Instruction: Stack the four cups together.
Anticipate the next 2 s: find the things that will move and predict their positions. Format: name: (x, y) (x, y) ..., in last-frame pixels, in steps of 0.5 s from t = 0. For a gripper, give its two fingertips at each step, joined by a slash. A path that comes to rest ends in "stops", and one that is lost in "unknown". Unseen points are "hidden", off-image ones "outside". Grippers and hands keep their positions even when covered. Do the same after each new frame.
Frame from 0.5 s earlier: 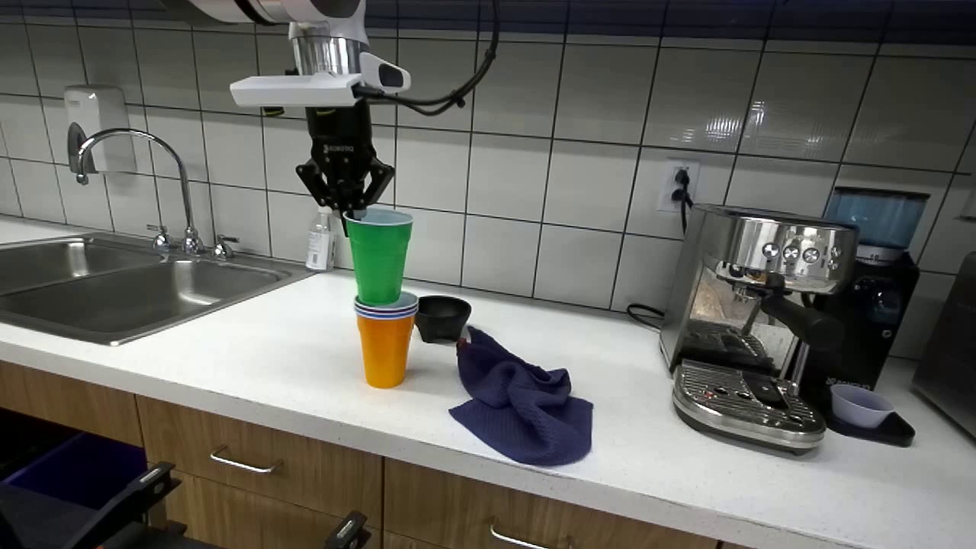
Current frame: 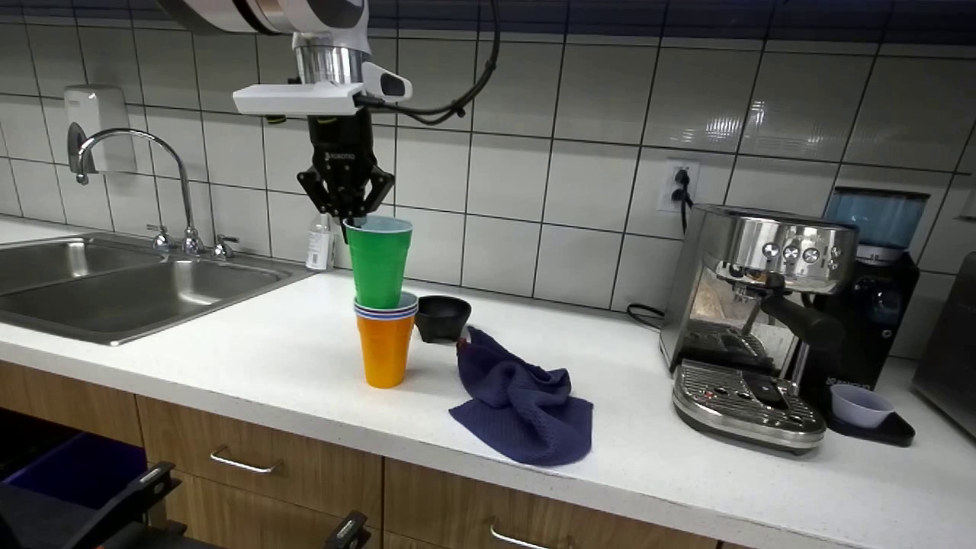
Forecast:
green plastic cup: (378, 262) (388, 315) (386, 328) stops
gripper: (355, 243)/(352, 243) (364, 249)/(350, 248) (383, 243)/(336, 240) (392, 227)/(336, 224) (401, 219)/(345, 216)

